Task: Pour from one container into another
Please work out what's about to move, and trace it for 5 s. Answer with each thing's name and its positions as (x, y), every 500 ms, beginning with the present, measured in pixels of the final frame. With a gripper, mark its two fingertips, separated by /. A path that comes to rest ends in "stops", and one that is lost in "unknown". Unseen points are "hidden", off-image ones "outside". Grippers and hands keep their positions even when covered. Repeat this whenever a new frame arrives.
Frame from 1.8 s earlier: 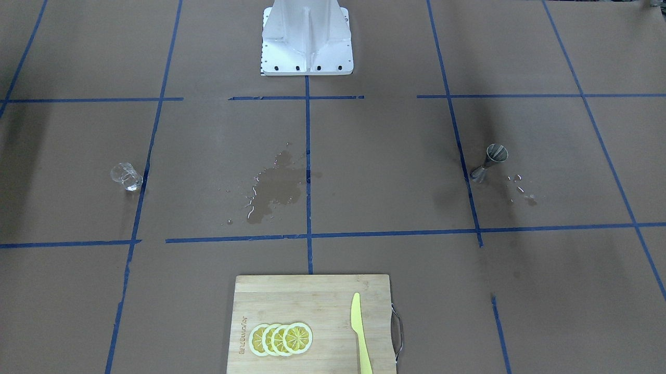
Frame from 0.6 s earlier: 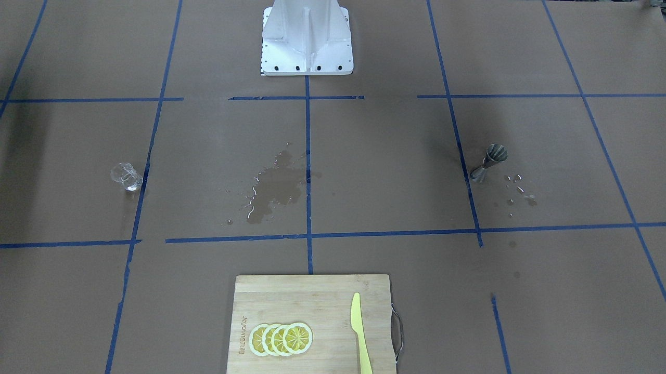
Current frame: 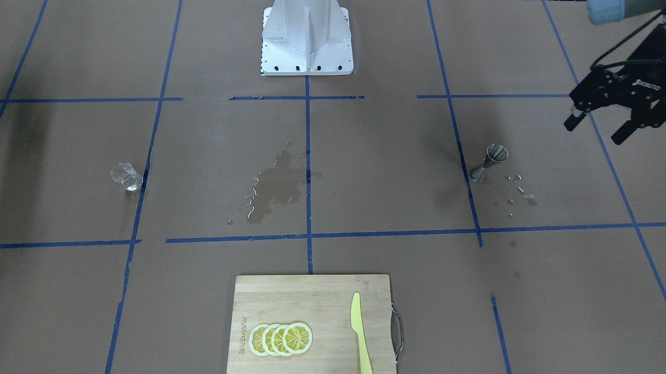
robot's left gripper: (614, 142)/(569, 130) (529, 102)/(487, 102) (490, 91)/(454, 98) (487, 95)/(455, 103) (494, 113)/(463, 122) (488, 128)/(457, 137) (500, 138)/(469, 148) (500, 148)/(469, 158) (506, 156)/(476, 167) (503, 167)/(474, 176) (497, 171)/(471, 178)
robot's right gripper: outside outside outside outside (19, 111)/outside (45, 115)/(2, 115) (75, 120)/(33, 120) (80, 119)/(39, 119) stops

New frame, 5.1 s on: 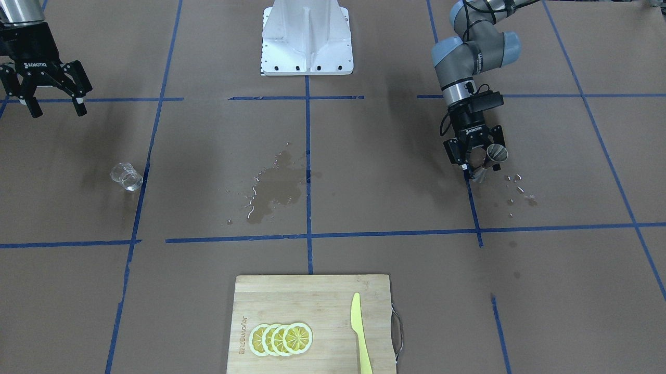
steel jigger: (489, 162) (489, 162) (489, 162) (488, 158) (484, 149) stops
robot's left gripper: (498, 171)/(472, 179) (498, 172)/(476, 179) (497, 174)/(480, 179) (494, 174)/(486, 176) (486, 165)/(478, 166) stops
robot's right gripper: (81, 116)/(40, 116) (83, 116)/(41, 116) (84, 116)/(43, 116) (87, 116)/(45, 117) (96, 122)/(54, 122) (111, 134)/(70, 134) (133, 158)/(94, 158) (138, 173)/(100, 171) (144, 180)/(106, 177) (146, 182)/(109, 180) (146, 183)/(112, 181)

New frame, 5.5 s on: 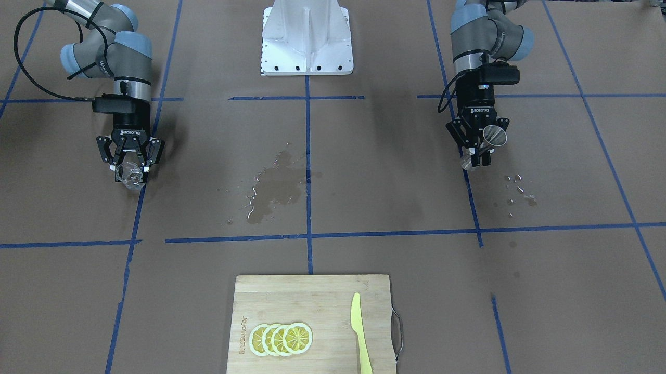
clear glass measuring cup: (131, 175) (136, 168) (147, 161) (170, 153) (194, 147) (218, 140) (225, 136) (231, 133) (236, 131) (239, 132) (242, 133)
steel jigger: (486, 145) (480, 145) (453, 146) (379, 146) (346, 142) (318, 136) (305, 139) (293, 142) (284, 143) stops
robot's left gripper: (486, 166)/(478, 166) (481, 166)/(473, 166) (432, 166)/(423, 166) (373, 166)/(364, 164) (337, 154)/(330, 150) (313, 156)/(306, 150) (294, 160)/(288, 155) (284, 163)/(278, 158) (280, 162)/(274, 156) stops
robot's right gripper: (141, 184)/(119, 183) (148, 175)/(126, 175) (155, 167)/(130, 168) (182, 162)/(157, 165) (216, 160)/(192, 164) (232, 150)/(209, 155) (235, 143)/(213, 148) (247, 141)/(226, 146) (247, 143)/(227, 147) (249, 144)/(231, 147) (253, 145)/(236, 147)

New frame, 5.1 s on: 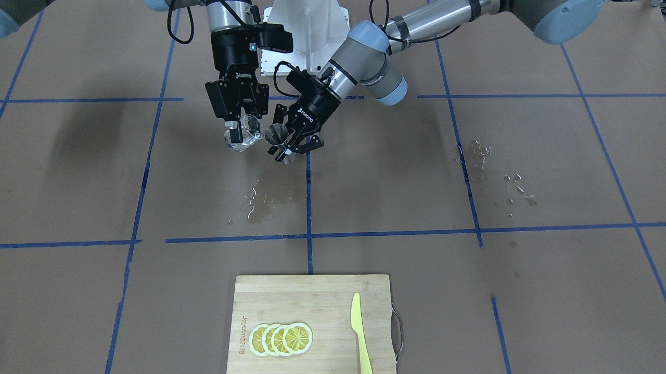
clear glass measuring cup: (242, 133) (248, 132) (253, 131) (254, 128) (254, 125) (255, 122) (256, 119) (258, 116) (259, 114) (250, 115) (239, 116)
steel jigger: (281, 141) (281, 141) (281, 141) (281, 141) (281, 141) (281, 141) (281, 141) (280, 140) (280, 139) (290, 140) (303, 141)
robot's right gripper: (254, 144)/(237, 147) (260, 142)/(245, 144) (262, 143)/(249, 142) (263, 140)/(254, 138) (262, 137)/(255, 134) (262, 134)/(257, 129) (260, 131)/(257, 125) (263, 128)/(260, 122) (266, 126)/(259, 120) (264, 129)/(252, 123) (257, 133)/(238, 128)

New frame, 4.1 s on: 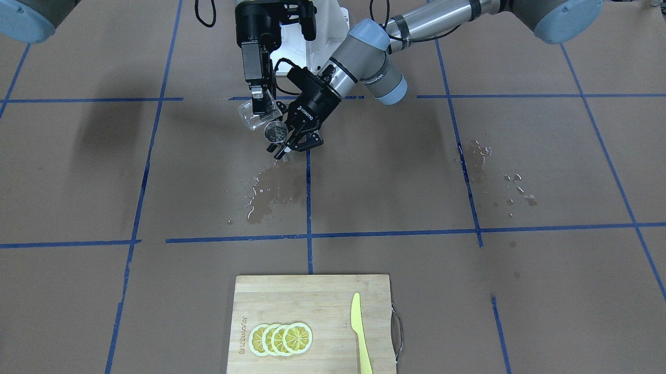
clear glass measuring cup: (259, 113) (248, 115) (237, 117) (221, 123) (199, 134) (175, 145) (150, 156) (130, 165) (125, 169) (121, 173) (116, 173)
steel jigger: (280, 139) (293, 140) (305, 142) (343, 150) (408, 168) (462, 172) (513, 173) (547, 170) (522, 158) (502, 148) (495, 148)
robot's left gripper: (276, 158)/(270, 152) (281, 155)/(276, 150) (290, 159)/(284, 153) (326, 168)/(318, 162) (399, 188)/(390, 183) (486, 207)/(476, 204) (546, 204)/(536, 202) (543, 189)/(534, 188) (516, 171)/(507, 171) (503, 167)/(495, 167) (493, 166)/(485, 166)
robot's right gripper: (266, 126)/(258, 120) (263, 130)/(250, 124) (255, 132)/(234, 128) (233, 133)/(206, 131) (215, 145)/(189, 144) (182, 158)/(158, 155) (151, 168)/(128, 166) (139, 176)/(117, 175) (133, 179)/(111, 179) (129, 182)/(107, 182) (122, 183)/(100, 182)

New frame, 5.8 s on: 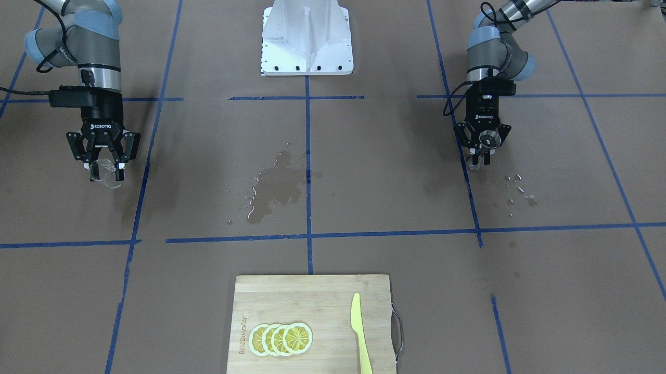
clear glass measuring cup: (107, 173) (105, 175) (102, 176) (100, 178) (98, 180) (98, 180) (107, 177) (118, 173) (127, 170) stops
robot's left gripper: (486, 165)/(476, 165) (488, 165)/(469, 163) (491, 161)/(460, 158) (491, 154)/(457, 148) (496, 147)/(462, 140) (494, 132)/(462, 122) (489, 122)/(458, 109) (489, 114)/(458, 100) (486, 107)/(456, 91) stops
robot's right gripper: (117, 182)/(95, 182) (114, 184)/(92, 183) (113, 185)/(91, 184) (108, 187)/(86, 186) (107, 189)/(85, 187) (110, 187)/(89, 186) (122, 183)/(102, 181) (129, 179)/(108, 178) (139, 178)/(115, 178) (149, 175)/(111, 174) (149, 174)/(110, 173)

